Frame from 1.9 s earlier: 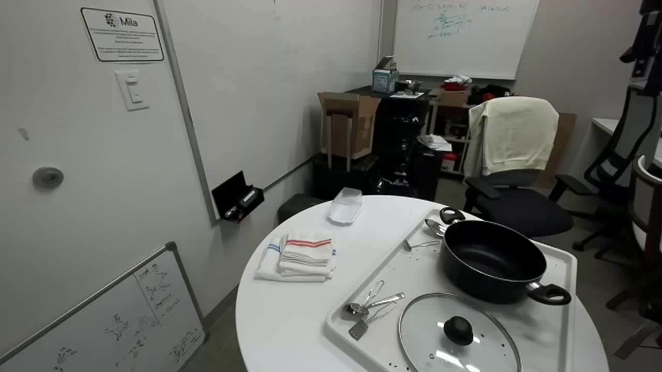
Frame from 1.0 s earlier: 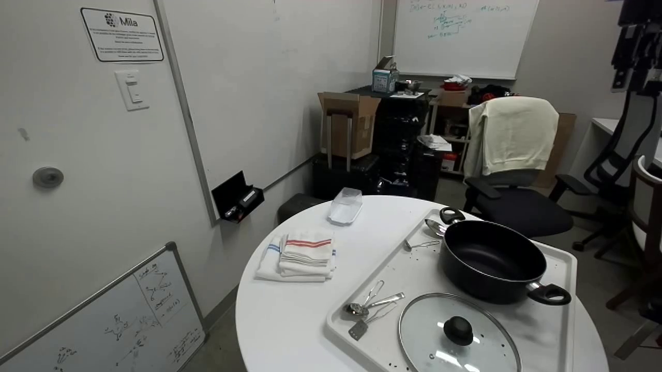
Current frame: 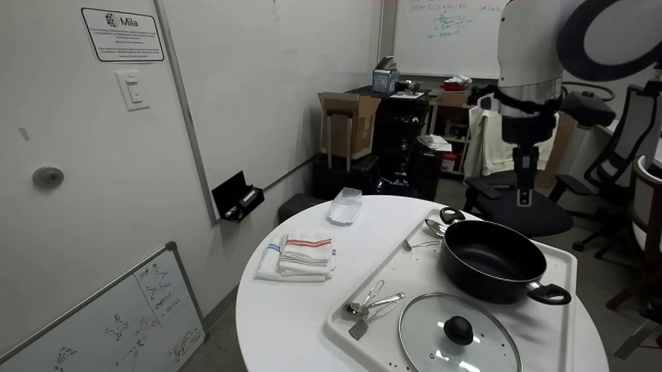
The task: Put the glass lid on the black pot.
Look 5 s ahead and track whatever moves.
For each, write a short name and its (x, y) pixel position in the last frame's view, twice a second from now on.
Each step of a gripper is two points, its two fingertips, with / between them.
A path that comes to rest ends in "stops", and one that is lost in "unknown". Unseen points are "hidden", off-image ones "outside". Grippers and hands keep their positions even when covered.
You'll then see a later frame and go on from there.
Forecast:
glass lid with black knob: (460, 339) (460, 339) (460, 339) (460, 339) (460, 339) (460, 339) (460, 340) (460, 341) (458, 338) (460, 324) (472, 310)
gripper: (523, 182)/(523, 203) (493, 229)/(502, 259) (470, 268)/(482, 303) (462, 294)/(475, 332) (462, 305)/(476, 343) (458, 307)/(471, 344) (456, 312)/(466, 343) (458, 318)/(464, 338) (455, 313)/(461, 332) (455, 294)/(463, 313) (466, 277)/(476, 296)

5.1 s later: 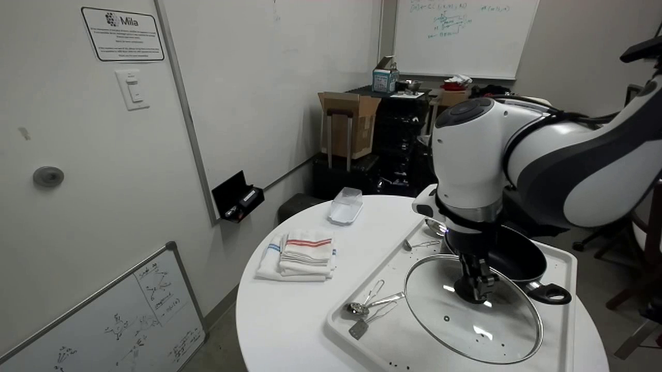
glass lid with black knob: (474, 308) (487, 286) (494, 256) (501, 235) (505, 228) (504, 232) (500, 240) (497, 245) stops
gripper: (467, 275)/(478, 294) (481, 255)/(491, 273) (491, 230)/(497, 244) (502, 211)/(504, 223) (506, 203)/(507, 214) (507, 213)/(507, 223) (501, 221)/(501, 232) (498, 224)/(498, 235) stops

